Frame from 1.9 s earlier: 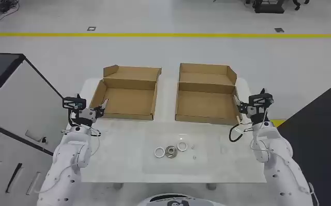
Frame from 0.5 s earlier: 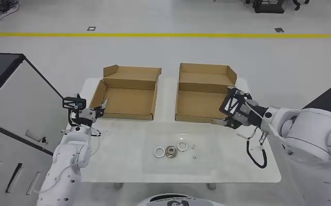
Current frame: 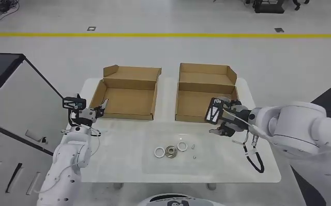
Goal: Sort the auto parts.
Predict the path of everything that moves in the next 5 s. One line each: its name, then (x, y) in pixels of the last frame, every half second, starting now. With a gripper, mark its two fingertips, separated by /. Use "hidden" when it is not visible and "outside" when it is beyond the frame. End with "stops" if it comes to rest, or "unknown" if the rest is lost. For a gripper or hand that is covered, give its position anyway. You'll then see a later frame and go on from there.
robot's right gripper: (210, 135)/(222, 98) (209, 146)/(216, 108) (207, 162)/(210, 124) (200, 165)/(201, 127) (196, 161)/(198, 126) (194, 158)/(198, 125) (194, 154)/(197, 130) (193, 153)/(196, 134) (192, 152)/(195, 137) (191, 151)/(194, 138) (190, 150)/(193, 138)

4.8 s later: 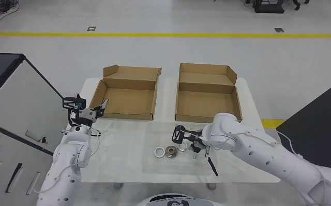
small silver bolt: (193, 147) (192, 147) (192, 147) (191, 147) (191, 147) (191, 147) (195, 144) (199, 139) (202, 135) (205, 135) (207, 134)
robot's right gripper: (190, 151)/(193, 138) (190, 149)/(193, 138) (191, 148)/(193, 140) (192, 144)/(192, 144) (191, 144)/(191, 144) (191, 146)/(191, 145) (196, 139)/(196, 139) (200, 134)/(200, 134) (202, 131)/(202, 131) stops

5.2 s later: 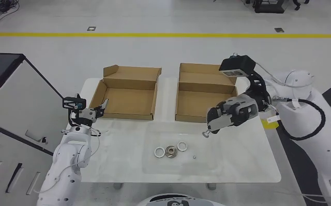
small silver bolt: (207, 133) (208, 127) (209, 121) (208, 121) (208, 121) (208, 121) (214, 122) (237, 120) (239, 104) (208, 98) (234, 90)
robot's right gripper: (205, 128)/(205, 127) (207, 118)/(206, 118) (208, 113)/(207, 113) (207, 113)/(206, 113) (207, 113)/(206, 113) (207, 113)/(206, 113) (206, 114)/(206, 113) (243, 114)/(242, 114) (234, 97)/(233, 97) (198, 93)/(197, 93) (238, 83)/(237, 83)

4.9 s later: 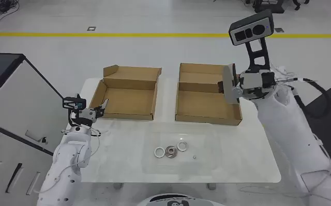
small silver bolt: (237, 92) (220, 81) (221, 82) (223, 82) (223, 82) (223, 82) (215, 76) (214, 71) (215, 67) (216, 63) (222, 72)
robot's right gripper: (233, 85)/(231, 86) (216, 77)/(215, 77) (191, 83)/(190, 84) (216, 78)/(215, 78) (219, 78)/(218, 78) (219, 78)/(218, 78) (219, 78)/(217, 78) (202, 41)/(202, 41) (209, 50)/(209, 51) (218, 60)/(218, 60) (224, 69)/(224, 69)

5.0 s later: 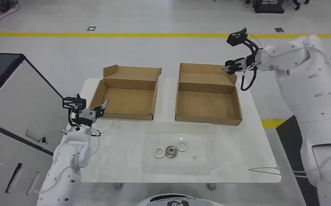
small silver bolt: (222, 72) (221, 83) (221, 94) (221, 102) (220, 104) (220, 105) (220, 106) (220, 106) (220, 106) hidden hidden
robot's right gripper: (224, 69)/(224, 69) (221, 81)/(221, 81) (220, 92)/(220, 92) (220, 101)/(220, 101) (219, 104)/(220, 104) (210, 110)/(227, 96) (207, 105)/(226, 90) (207, 103)/(225, 85) (207, 109)/(221, 89) (207, 111)/(220, 90) (201, 119)/(213, 95)

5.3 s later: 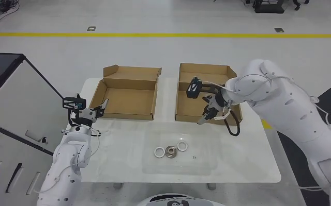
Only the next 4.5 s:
robot's right gripper: (198, 126)/(208, 100) (197, 139)/(203, 111) (197, 141)/(201, 113) (198, 158)/(200, 126) (199, 162)/(200, 133) (197, 157)/(198, 142) (196, 161)/(196, 146) (195, 163)/(196, 150) (195, 164)/(195, 152) (195, 161)/(195, 152)

